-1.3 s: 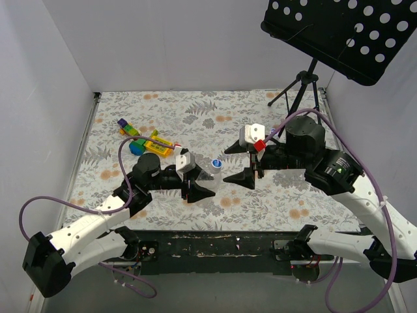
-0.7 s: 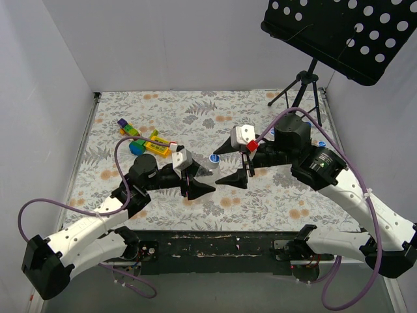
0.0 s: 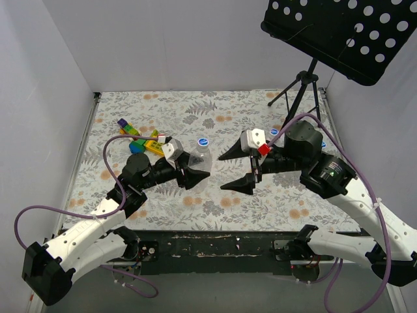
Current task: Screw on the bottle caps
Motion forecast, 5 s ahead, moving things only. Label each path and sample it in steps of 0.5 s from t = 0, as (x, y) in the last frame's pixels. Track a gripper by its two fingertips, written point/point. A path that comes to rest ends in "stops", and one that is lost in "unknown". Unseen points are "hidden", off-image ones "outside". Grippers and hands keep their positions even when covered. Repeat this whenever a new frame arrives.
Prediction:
clear plastic bottle with blue cap: (199, 165) (202, 175) (199, 167) (199, 167) (200, 168) (200, 171) (203, 180) (200, 174) (198, 169) (198, 168) (204, 177)
robot's left gripper: (204, 161)/(210, 172) (209, 172)/(211, 185) (204, 161)/(210, 173) (206, 165)/(211, 177) (208, 167)/(211, 180) (205, 164)/(210, 175) (210, 178)/(211, 191) (211, 180)/(211, 194) (204, 165)/(209, 178) (192, 159)/(202, 169) (209, 176)/(212, 189)
robot's right gripper: (220, 185)/(219, 158) (210, 179)/(208, 153) (213, 181)/(212, 155) (216, 180)/(216, 152) (208, 175)/(207, 149) (216, 178)/(216, 152) (213, 167)/(212, 146) (208, 168)/(207, 161) (205, 154)/(207, 148) (202, 151)/(210, 145) (223, 172)/(227, 149)

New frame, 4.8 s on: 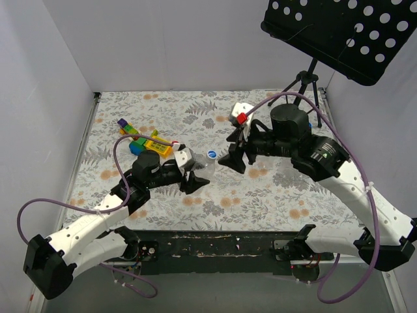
clear plastic bottle with blue cap: (203, 171) (206, 189) (206, 189) (206, 189) (203, 179) (220, 176) (238, 172) (256, 169) (258, 169) stops
robot's left gripper: (205, 168)/(210, 181) (213, 187)/(212, 200) (213, 188)/(212, 201) (213, 189)/(211, 202) (204, 172)/(209, 184) (197, 158)/(212, 178) (181, 146)/(201, 160) (163, 140)/(186, 145) (162, 139)/(185, 144) (162, 139)/(185, 144) (138, 131)/(163, 130)
robot's right gripper: (218, 161)/(226, 140) (226, 183)/(222, 161) (220, 184)/(214, 168) (216, 180)/(213, 172) (211, 164)/(213, 158) (219, 159)/(223, 153) (246, 149)/(251, 144) (254, 154)/(259, 150) (258, 158)/(264, 153) (256, 157)/(270, 146) (281, 142)/(305, 133)

